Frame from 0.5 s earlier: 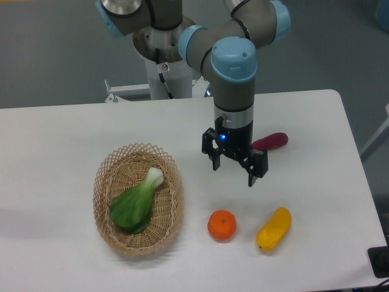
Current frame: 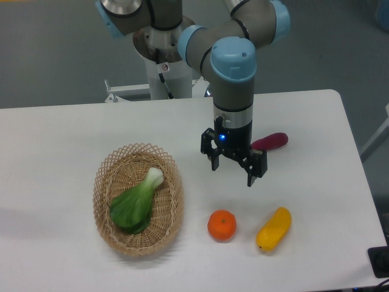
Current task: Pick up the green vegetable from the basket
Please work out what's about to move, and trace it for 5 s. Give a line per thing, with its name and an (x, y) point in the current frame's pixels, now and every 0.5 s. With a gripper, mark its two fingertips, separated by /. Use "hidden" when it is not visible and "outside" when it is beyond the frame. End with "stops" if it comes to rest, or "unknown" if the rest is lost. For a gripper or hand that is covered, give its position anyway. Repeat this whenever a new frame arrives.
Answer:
green bok choy: (136, 203) (136, 203) (136, 203) (136, 203) (136, 203) (136, 203) (135, 203) (135, 204) (135, 205) (152, 204) (185, 203)
gripper: (249, 183)/(217, 169) (244, 186)/(211, 173) (201, 185)/(169, 173) (167, 179)/(141, 164) (165, 183)/(140, 167) (165, 185)/(141, 169) (163, 185)/(143, 171) (162, 184)/(145, 173) (159, 183)/(148, 176) (160, 184)/(150, 177) (184, 181)/(172, 175)

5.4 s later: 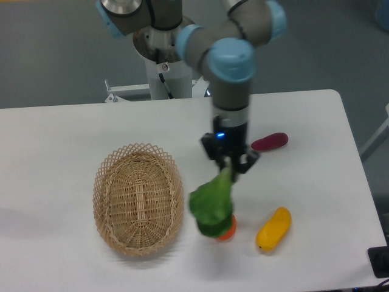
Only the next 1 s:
green bok choy: (213, 202) (255, 188) (266, 183)
gripper: (237, 179)/(224, 173) (284, 166)/(270, 160) (288, 162)/(275, 156)

